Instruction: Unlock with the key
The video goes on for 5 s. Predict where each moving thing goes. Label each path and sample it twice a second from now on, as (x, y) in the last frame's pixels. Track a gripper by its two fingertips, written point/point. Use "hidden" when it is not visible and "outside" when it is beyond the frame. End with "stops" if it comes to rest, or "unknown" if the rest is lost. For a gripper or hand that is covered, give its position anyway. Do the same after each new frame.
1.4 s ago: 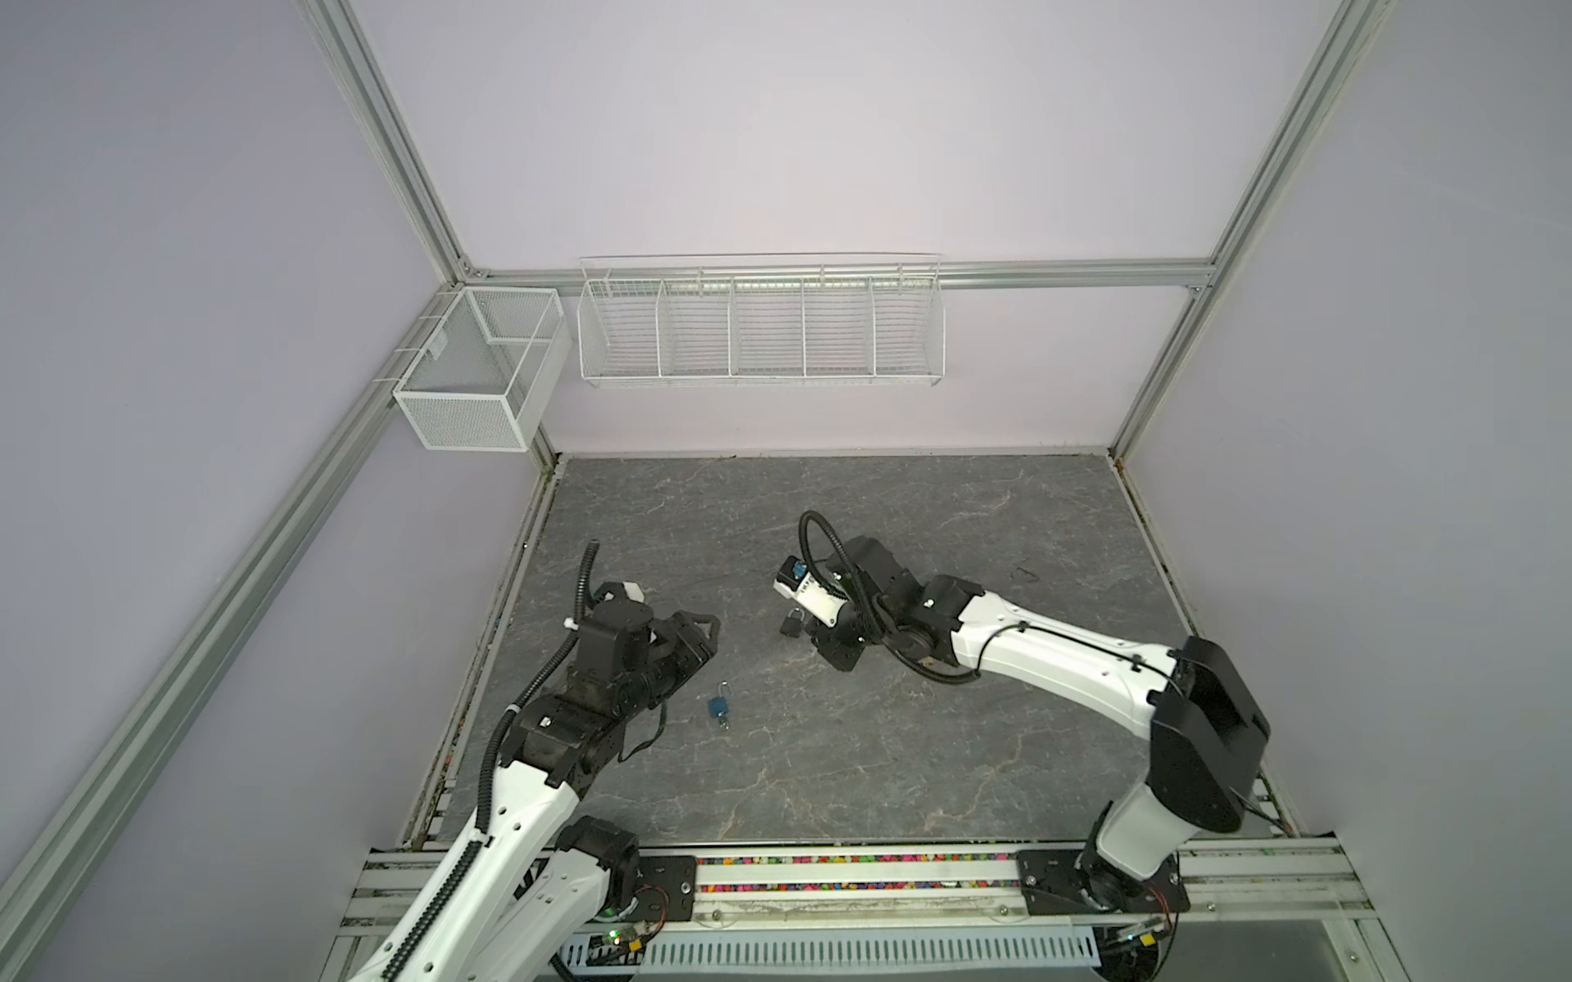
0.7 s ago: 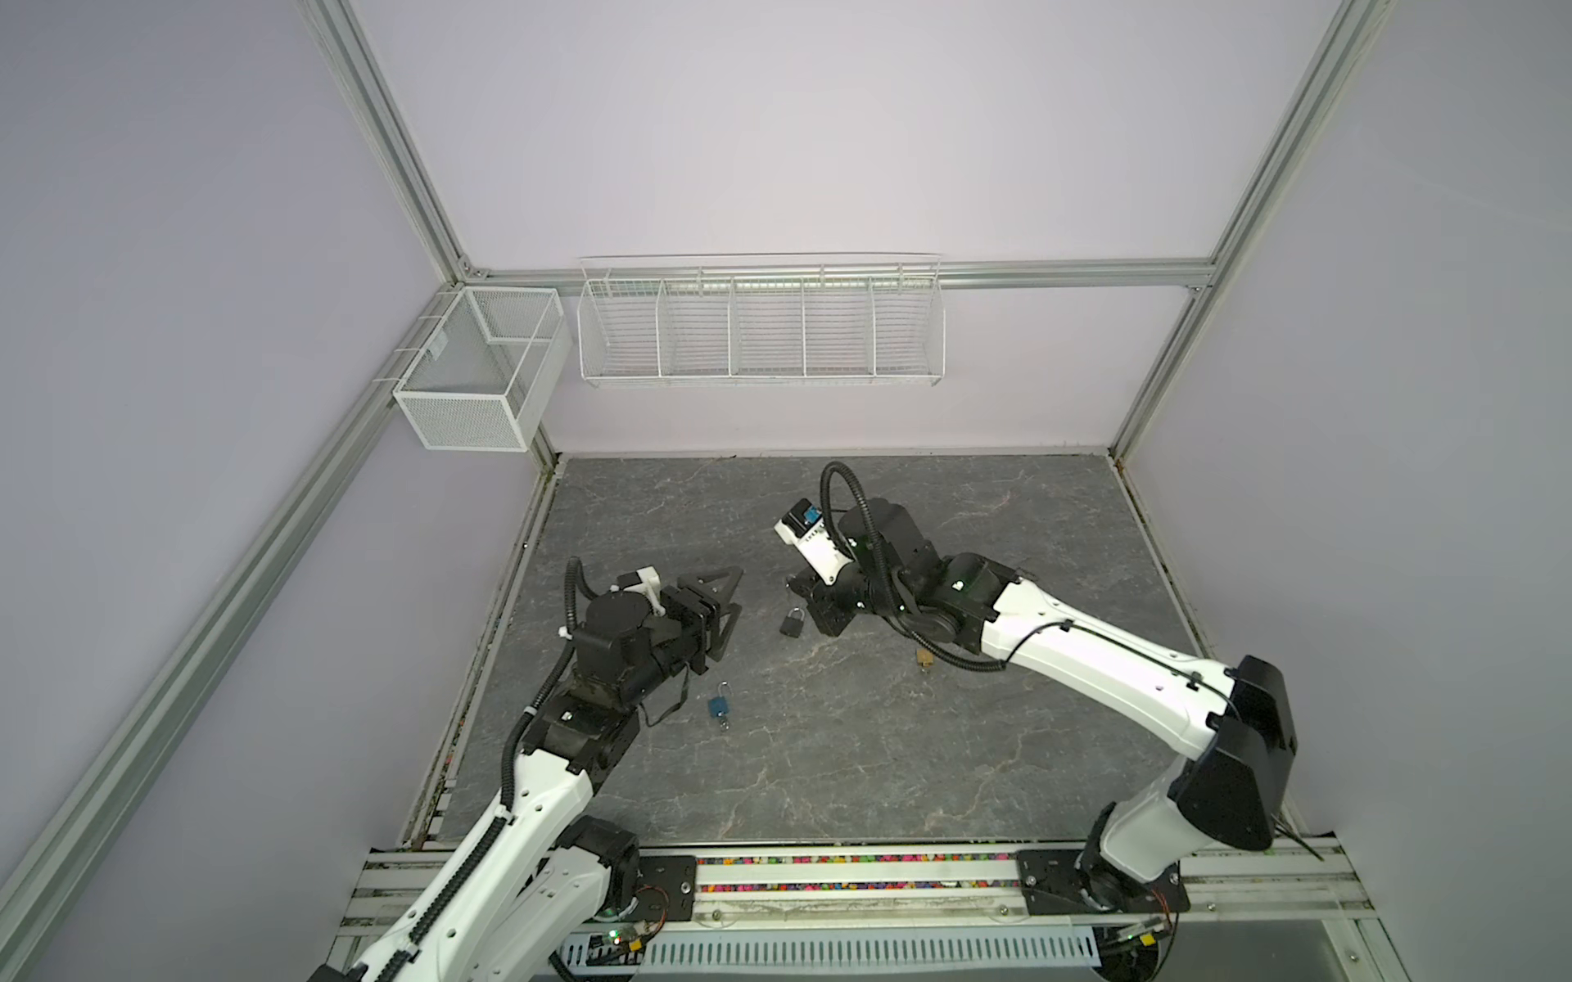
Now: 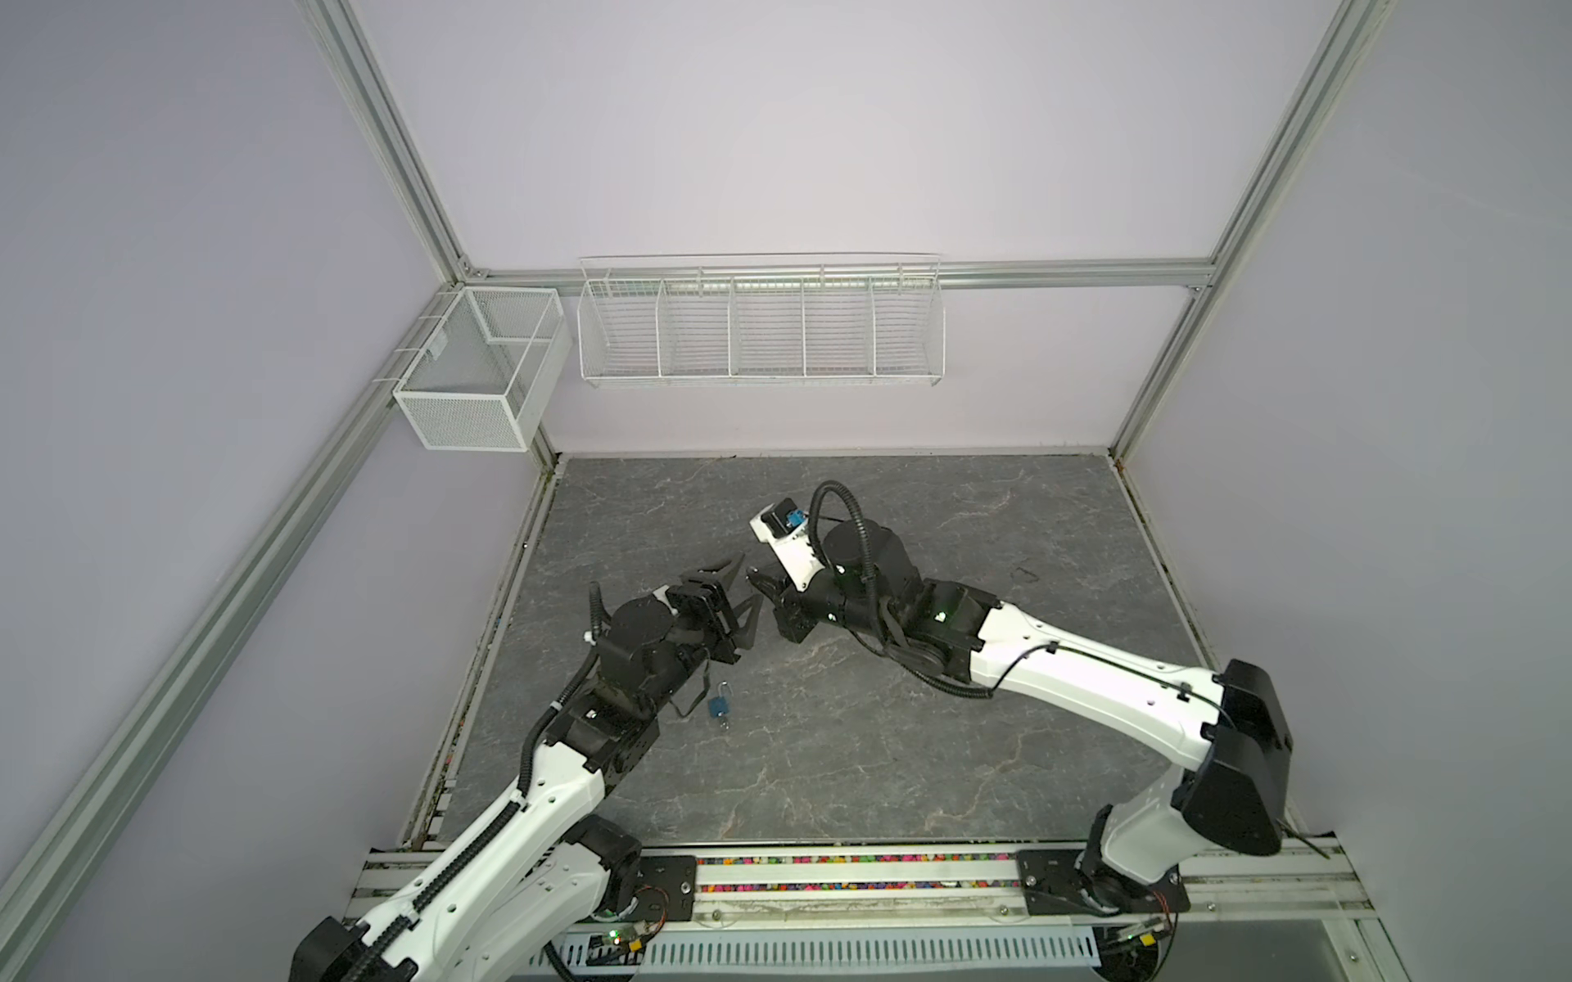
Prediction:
small silver key: (747, 574) (744, 574) (741, 574) (747, 565) (777, 538) (810, 530) (813, 523) (813, 520) (813, 523) (823, 539) (855, 580)
robot's left gripper: (758, 596)/(741, 556) (743, 577)/(724, 549) (735, 568)/(730, 560) (736, 556)/(734, 552) (786, 508)/(788, 507) (815, 499)/(817, 500) (816, 489)/(818, 491) (819, 490)/(821, 491) (817, 489)/(819, 491) (770, 488)/(791, 495) (763, 553)/(796, 547)
robot's right gripper: (749, 579)/(751, 577) (742, 585)/(744, 583) (743, 585)/(745, 583) (745, 586)/(756, 574) (801, 573)/(819, 564) (814, 543)/(818, 535) (808, 537)/(809, 530) (804, 529)/(804, 524) (804, 528)/(803, 527) (820, 552)/(820, 551) (870, 601)/(872, 599)

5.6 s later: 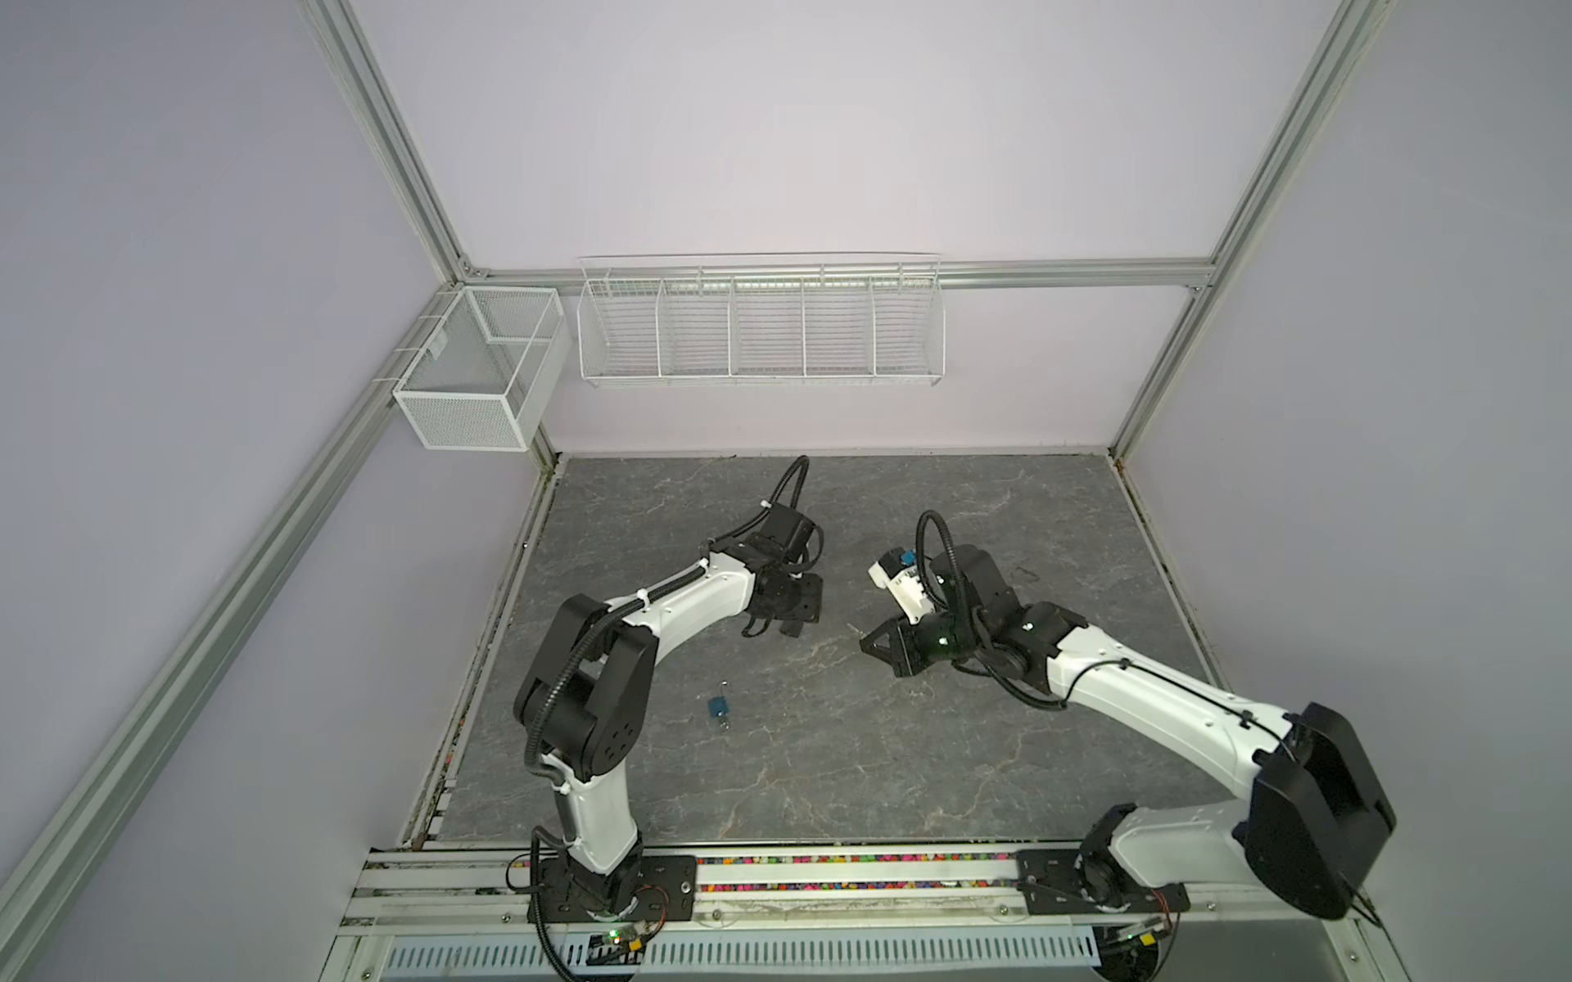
black padlock: (791, 626) (791, 626) (791, 626) (791, 626) (791, 626) hidden (803, 587) stops
small silver key: (857, 633) (857, 635) (857, 637) (857, 638) (862, 643) (855, 651) (834, 626) (821, 610) stops
robot's left gripper: (786, 606)/(821, 609) (786, 615)/(820, 622) (791, 627)/(820, 633) (789, 624)/(815, 628) (793, 625)/(813, 627) (794, 618)/(813, 614) (794, 598)/(808, 584) stops
robot's right gripper: (862, 646)/(864, 646) (863, 647)/(865, 647) (864, 650)/(865, 649) (864, 650)/(866, 650) (868, 657)/(870, 656) (861, 663)/(863, 663) (828, 634)/(830, 634) (820, 617)/(822, 616) stops

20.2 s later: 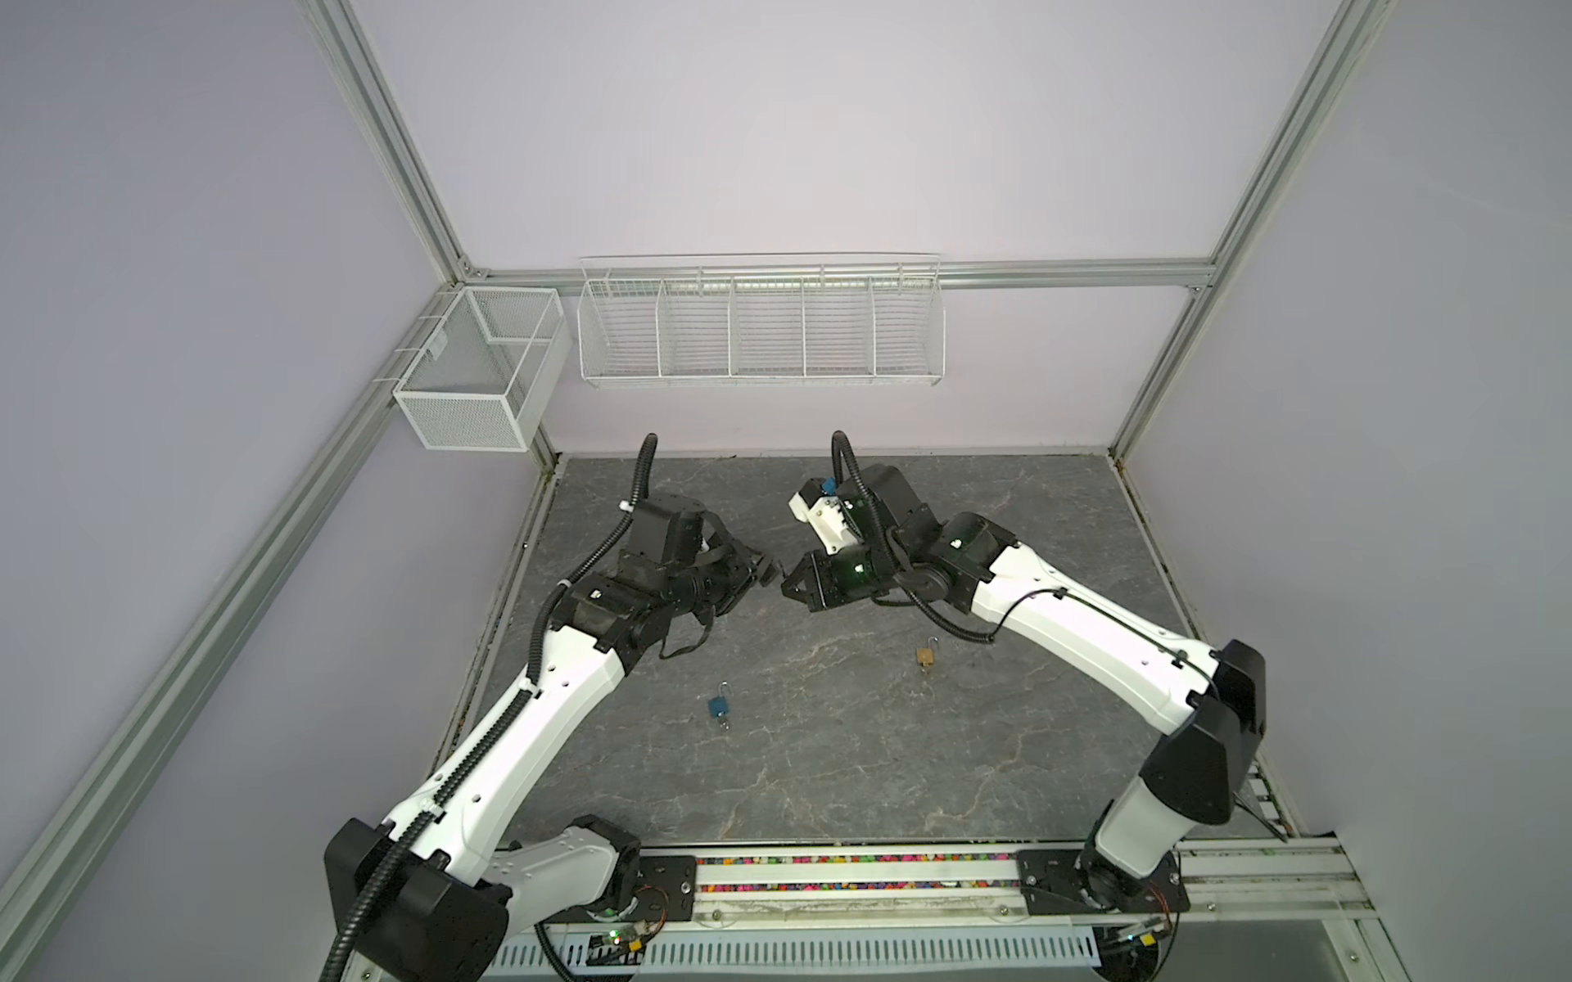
robot's right gripper: (784, 590)/(786, 589) (778, 604)/(780, 603) (773, 600)/(775, 600) (770, 598)/(772, 598) (769, 595)/(771, 595) (773, 593)/(776, 593) (774, 597)/(776, 597) (774, 594)/(776, 593) (770, 592)/(772, 592) (761, 577)/(762, 577) (803, 553)/(834, 547)

